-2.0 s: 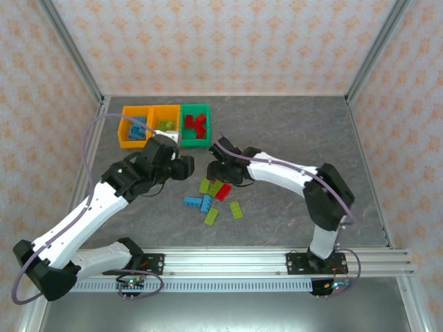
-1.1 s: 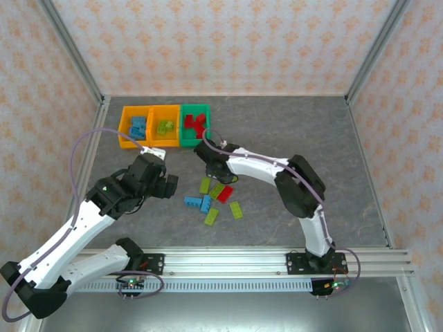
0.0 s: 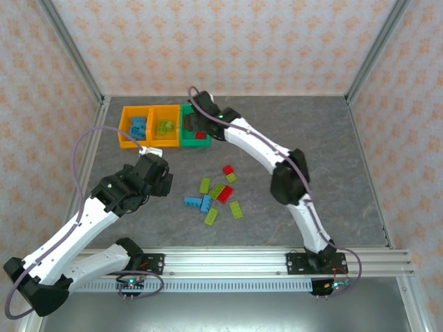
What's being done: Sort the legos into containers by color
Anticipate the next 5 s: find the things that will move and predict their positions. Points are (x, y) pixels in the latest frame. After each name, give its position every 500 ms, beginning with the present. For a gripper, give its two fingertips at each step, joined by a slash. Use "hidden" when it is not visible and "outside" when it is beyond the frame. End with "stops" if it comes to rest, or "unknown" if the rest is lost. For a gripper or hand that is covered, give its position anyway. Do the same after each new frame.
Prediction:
long blue lego: (193, 201) (193, 202) (194, 202) (191, 205) (167, 173) (142, 129) (138, 120) hidden hidden hidden (138, 120)
long green lego: (236, 210) (236, 210) (236, 210) (236, 210) (236, 210) (236, 210) (236, 210) (236, 210) (228, 197) (219, 182) (197, 154)
robot's left gripper: (137, 171)/(164, 177) (150, 184)/(170, 180) (180, 211)/(194, 197) (187, 211)/(194, 202) (176, 185)/(180, 181) (137, 135)/(140, 131) (129, 114)/(137, 106) (150, 124)/(159, 117) (161, 167)/(184, 169) (152, 181)/(177, 184) (149, 177)/(174, 181)
robot's right gripper: (192, 122)/(207, 121) (216, 161)/(239, 156) (219, 164)/(240, 162) (217, 164)/(238, 164) (213, 170)/(234, 169) (214, 171)/(236, 171) (226, 172)/(248, 173) (229, 179)/(253, 180) (229, 207)/(249, 204) (237, 210)/(244, 208) (192, 155)/(198, 154)

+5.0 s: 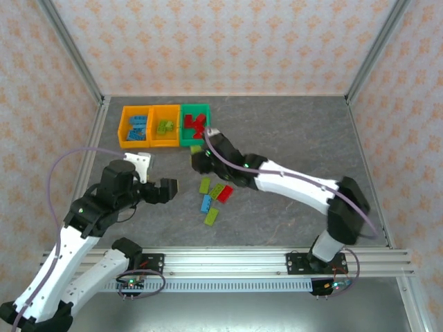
long green lego: (197, 154) (167, 122) (167, 133) stops
long green lego: (205, 185) (205, 185) (205, 185) (205, 185) (205, 185) (205, 185) hidden (163, 125) (160, 129) stops
robot's left gripper: (149, 177)/(175, 181) (140, 176)/(166, 179) (138, 175)/(165, 178) (167, 188)/(192, 191) (194, 183)/(215, 185) (198, 183)/(209, 184) (187, 169)/(195, 169) (154, 114)/(163, 110) (149, 120)/(162, 114) (169, 167)/(183, 171) (162, 181)/(183, 189)
robot's right gripper: (195, 159)/(202, 158) (164, 125)/(171, 123) (166, 128)/(180, 123) (217, 173)/(234, 168) (236, 181)/(255, 179) (238, 181)/(257, 179) (234, 183)/(253, 182) (233, 182)/(251, 181) (234, 181)/(253, 180) (223, 178)/(244, 173) (226, 173)/(235, 170)

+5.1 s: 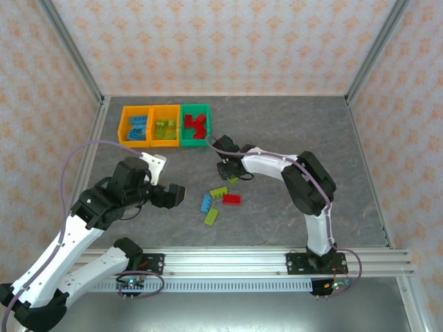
long blue lego: (206, 203) (206, 203) (206, 203) (206, 203) (206, 203) hidden hidden hidden (135, 125) hidden (135, 129)
robot's left gripper: (159, 180)/(182, 189) (150, 178)/(176, 186) (147, 177)/(174, 184) (158, 181)/(182, 186) (196, 198)/(213, 204) (205, 202)/(210, 203) (187, 173)/(193, 173) (135, 120)/(140, 117) (127, 116)/(135, 110) (167, 135)/(180, 132) (169, 180)/(191, 190)
robot's right gripper: (225, 172)/(231, 171) (203, 133)/(209, 132) (184, 122)/(196, 121) (210, 142)/(226, 139) (236, 180)/(257, 178) (236, 181)/(256, 180) (232, 187)/(253, 185) (234, 186)/(255, 184) (241, 184)/(261, 183) (238, 190)/(260, 189) (225, 183)/(247, 181)

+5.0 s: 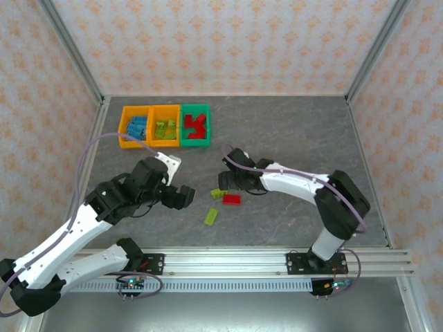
robot's left gripper: (168, 180)/(191, 190) (155, 177)/(182, 187) (152, 177)/(179, 187) (147, 176)/(175, 185) (133, 173)/(163, 179) (129, 173)/(159, 177) (168, 182)/(192, 186) (202, 188)/(217, 196) (217, 188)/(223, 193) (202, 175)/(207, 177) (163, 121)/(168, 119)
robot's right gripper: (225, 182)/(247, 180) (227, 177)/(242, 181) (233, 178)/(241, 181) (220, 160)/(229, 161) (170, 122)/(178, 121) (169, 128)/(183, 126) (219, 158)/(236, 154) (249, 172)/(268, 170) (246, 173)/(265, 172) stops

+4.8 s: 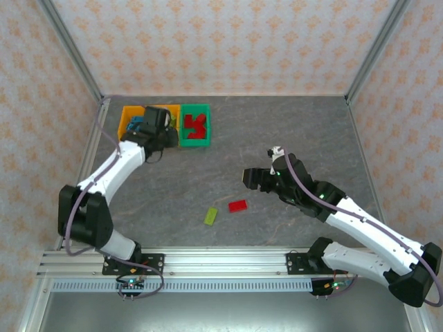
long red lego: (237, 205) hidden hidden hidden (207, 157) hidden hidden (192, 129) stops
robot's left gripper: (169, 137)/(174, 136) (160, 123)/(170, 120) (188, 146)/(200, 147) (175, 178)/(195, 183) (165, 185)/(191, 190) (157, 186)/(183, 189) (156, 191)/(182, 193) (169, 194)/(194, 196) (201, 213)/(223, 223) (207, 218)/(220, 224) (211, 217)/(219, 221)
robot's right gripper: (246, 172)/(265, 172) (248, 173)/(267, 173) (234, 194)/(258, 193) (228, 211)/(249, 207) (225, 202)/(239, 199) (197, 139)/(211, 137) (181, 123)/(199, 117) (211, 146)/(233, 140) (249, 160)/(273, 160) (247, 161)/(272, 163) (245, 162)/(269, 165)

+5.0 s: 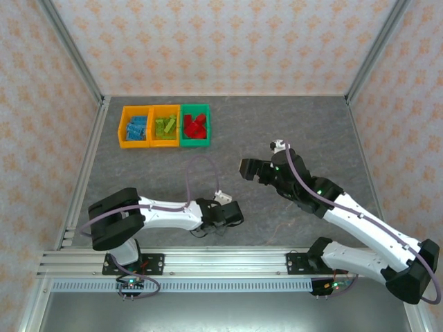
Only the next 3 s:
robot's left gripper: (211, 217)/(219, 221) (200, 200)/(203, 201) (149, 133)/(152, 132) (157, 123)/(160, 122) (157, 131)/(171, 126) (134, 164)/(161, 161) (123, 166)/(147, 161)
robot's right gripper: (245, 163)/(268, 165) (241, 179)/(263, 180) (228, 187)/(248, 189) (226, 184)/(247, 186) (235, 175)/(258, 178) (310, 156)/(333, 169) (305, 157)/(328, 165)

